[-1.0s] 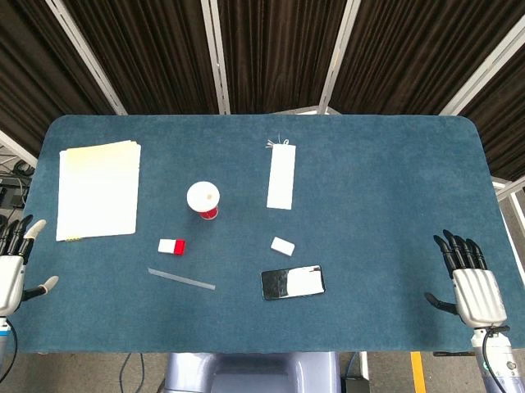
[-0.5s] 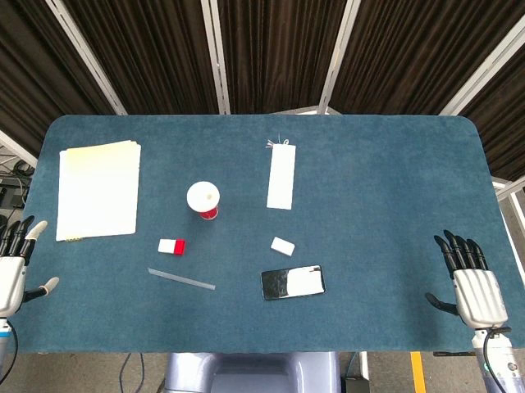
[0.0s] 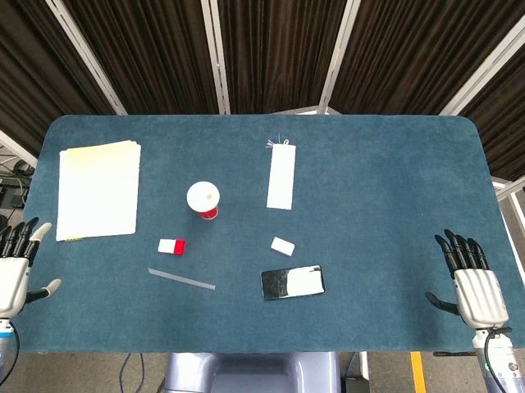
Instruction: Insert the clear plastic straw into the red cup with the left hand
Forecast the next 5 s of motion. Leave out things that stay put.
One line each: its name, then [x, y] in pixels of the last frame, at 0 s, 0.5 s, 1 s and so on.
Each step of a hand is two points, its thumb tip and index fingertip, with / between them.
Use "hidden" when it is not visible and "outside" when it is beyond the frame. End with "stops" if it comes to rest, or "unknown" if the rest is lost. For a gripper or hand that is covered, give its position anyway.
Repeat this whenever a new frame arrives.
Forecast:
clear plastic straw: [181, 279] [181, 279] [181, 279] [181, 279] [181, 279] [181, 280] [182, 284] [185, 265] [189, 233] [197, 195] [204, 179]
left hand: [60, 280]/[50, 223] [77, 284]/[80, 255] [122, 282]/[126, 269] [146, 278]/[151, 269] [167, 279]/[171, 273] [175, 283]/[179, 276] [178, 284]/[181, 278] [180, 267]/[183, 261] [185, 235]/[186, 228] [195, 200]/[195, 193] [202, 185]/[202, 178]

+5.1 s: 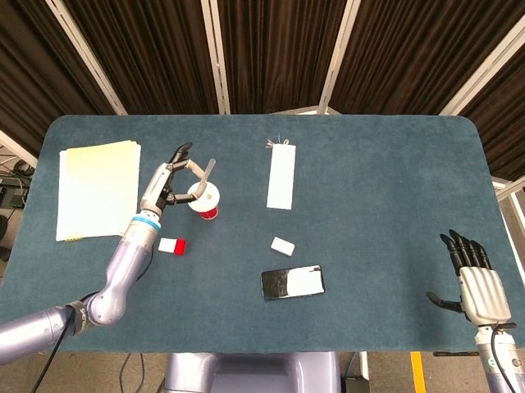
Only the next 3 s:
clear plastic straw: [205, 178] [210, 178] [216, 180] [214, 186] [208, 202] stops
left hand: [203, 183]/[203, 176] [209, 185]/[209, 177] [215, 186]/[214, 179] [215, 188]/[215, 177] [210, 193]/[211, 167] [191, 201]/[192, 168] [108, 247]/[105, 199]

